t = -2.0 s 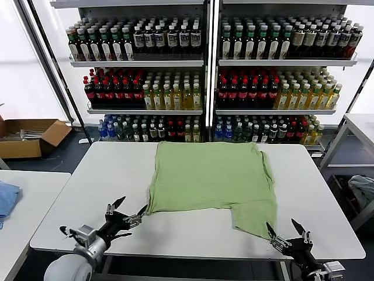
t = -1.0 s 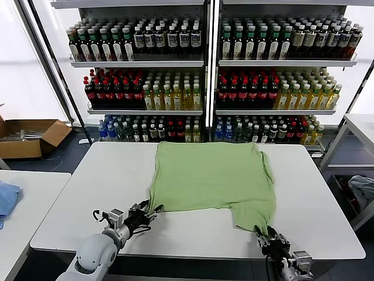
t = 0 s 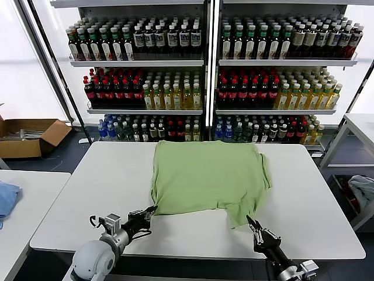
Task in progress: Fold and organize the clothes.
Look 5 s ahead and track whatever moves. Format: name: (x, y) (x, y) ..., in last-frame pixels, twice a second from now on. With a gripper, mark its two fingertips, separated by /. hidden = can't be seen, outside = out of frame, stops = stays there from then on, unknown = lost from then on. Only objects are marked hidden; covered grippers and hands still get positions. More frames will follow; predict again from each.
green polo shirt: (212, 179) (206, 189) (203, 195) (203, 186) (202, 183) (201, 181) (202, 181) (202, 182) (199, 190) (194, 203) (191, 210)
robot's left gripper: (157, 205)/(158, 206) (146, 213)/(147, 213) (135, 217)/(136, 217) (137, 197)/(138, 197) (141, 184)/(142, 184) (128, 183)/(139, 185) (127, 193)/(146, 195) (136, 198)/(144, 199) (136, 201)/(138, 201) (124, 219)/(125, 219) (113, 236)/(117, 237)
robot's right gripper: (247, 219)/(245, 220) (249, 239)/(247, 240) (249, 226)/(248, 227) (255, 192)/(253, 192) (251, 182)/(249, 182) (265, 191)/(251, 194) (264, 209)/(249, 211) (258, 212)/(255, 213) (261, 217)/(259, 217) (256, 235)/(254, 236) (262, 236)/(251, 240)

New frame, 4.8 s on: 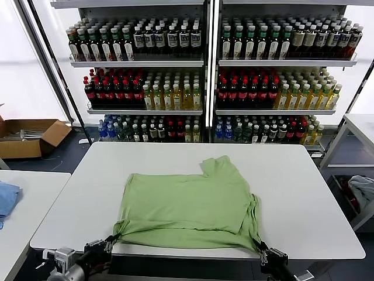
green polo shirt: (192, 209) (191, 211) (191, 211) (191, 211) (191, 211) (191, 212) (191, 212) (190, 212) (189, 213) (189, 216) (191, 224)
robot's left gripper: (119, 233)/(121, 234) (100, 229)/(111, 231) (85, 212)/(108, 215) (107, 192)/(127, 194) (120, 174)/(138, 175) (124, 173)/(140, 175) (133, 182)/(139, 183) (137, 181)/(138, 181) (133, 173)/(135, 173) (126, 188)/(127, 189) (123, 216)/(125, 216)
robot's right gripper: (256, 241)/(252, 242) (268, 225)/(250, 232) (271, 197)/(250, 204) (254, 171)/(236, 177) (240, 162)/(224, 166) (232, 163)/(217, 167) (225, 167)/(218, 169) (220, 162)/(219, 162) (226, 162)/(225, 162) (242, 189)/(241, 189) (255, 212)/(251, 213)

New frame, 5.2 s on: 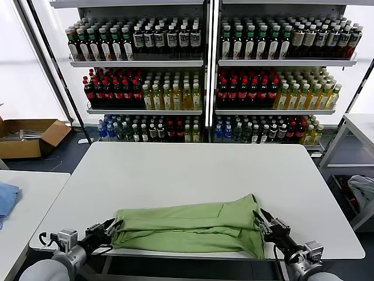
green polo shirt: (192, 228) (190, 228) (188, 227) (186, 227) (139, 217) (112, 211) (134, 215) (136, 218) (140, 219) stops
robot's left gripper: (116, 219)/(123, 220) (106, 221)/(126, 223) (112, 231)/(128, 229) (118, 228)/(120, 228) (74, 195)/(76, 195) (55, 174)/(57, 174) (119, 191)/(121, 191) (154, 211)/(156, 211) (163, 205)/(178, 210) (112, 193)/(135, 197) (97, 203)/(119, 202)
robot's right gripper: (265, 208)/(256, 210) (299, 204)/(276, 207) (307, 205)/(283, 208) (305, 203)/(281, 206) (300, 200)/(276, 203) (293, 201)/(270, 205) (299, 206)/(275, 209) (298, 207)/(274, 210) (291, 208)/(268, 211) (285, 210)/(262, 214) (287, 213)/(264, 217)

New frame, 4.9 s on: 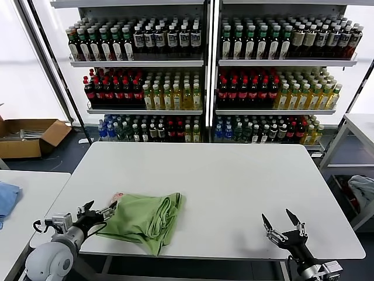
green polo shirt: (143, 219) (144, 219) (146, 219) (122, 216) (68, 204) (64, 204) (112, 209) (150, 212) (155, 213) (155, 213) (162, 214)
robot's left gripper: (95, 200)/(118, 200) (107, 210)/(125, 209) (118, 214)/(124, 213) (105, 207)/(107, 207) (27, 180)/(30, 179) (60, 180)/(63, 179) (146, 194)/(148, 194) (177, 194)/(185, 192) (154, 181)/(172, 174) (104, 172)/(125, 165) (92, 175)/(114, 166)
robot's right gripper: (285, 212)/(262, 216) (289, 214)/(266, 217) (290, 214)/(266, 218) (290, 212)/(267, 215) (282, 210)/(259, 214) (284, 211)/(261, 216) (286, 214)/(263, 218) (277, 213)/(253, 218) (240, 208)/(218, 214) (194, 216)/(177, 223) (187, 218)/(182, 221)

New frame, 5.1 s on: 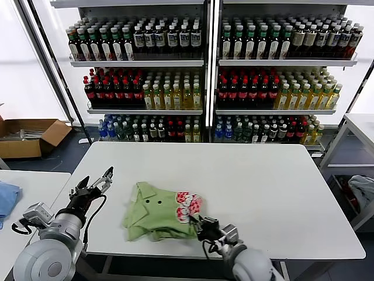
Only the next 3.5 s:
green polo shirt: (164, 214) (204, 210) stops
robot's left gripper: (91, 176)/(113, 167) (97, 179)/(118, 169) (104, 182)/(126, 174) (102, 187)/(124, 178) (98, 187)/(120, 178) (96, 184)/(120, 181) (96, 181)/(121, 184) (92, 184)/(118, 189)
robot's right gripper: (193, 216)/(189, 218) (240, 203)/(232, 208) (245, 193)/(225, 202) (217, 208)/(197, 218) (242, 185)/(219, 193) (286, 197)/(262, 200) (289, 206)/(265, 210) (286, 210)/(262, 215)

